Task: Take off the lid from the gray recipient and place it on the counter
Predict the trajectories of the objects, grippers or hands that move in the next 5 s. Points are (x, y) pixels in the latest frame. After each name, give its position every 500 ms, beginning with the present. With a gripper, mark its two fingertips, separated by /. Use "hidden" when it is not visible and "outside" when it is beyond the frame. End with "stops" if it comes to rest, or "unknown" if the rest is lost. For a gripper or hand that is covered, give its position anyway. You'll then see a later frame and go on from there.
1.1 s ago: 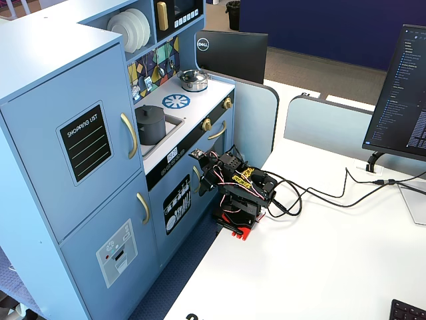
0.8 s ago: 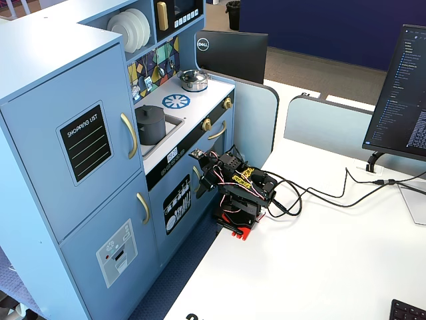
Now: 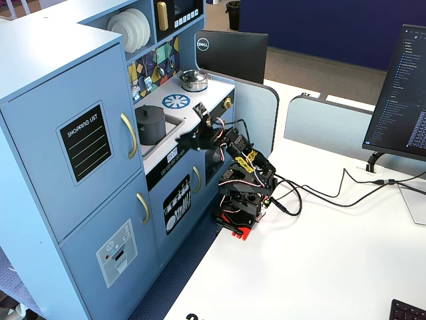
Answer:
gray round lid: (149, 114) (149, 114) (149, 114) (149, 114) (147, 108) (154, 106) (169, 107) (183, 109) (189, 109) stops
black robot gripper: (175, 140)/(178, 137) (156, 117)/(167, 110) (144, 116)/(154, 108) (140, 115)/(147, 110) (137, 107)/(141, 104) (145, 103)/(149, 101) (161, 105)/(165, 103) (177, 107)/(181, 105) (180, 107)/(189, 105) (174, 106)/(190, 103) (182, 129)/(193, 125)

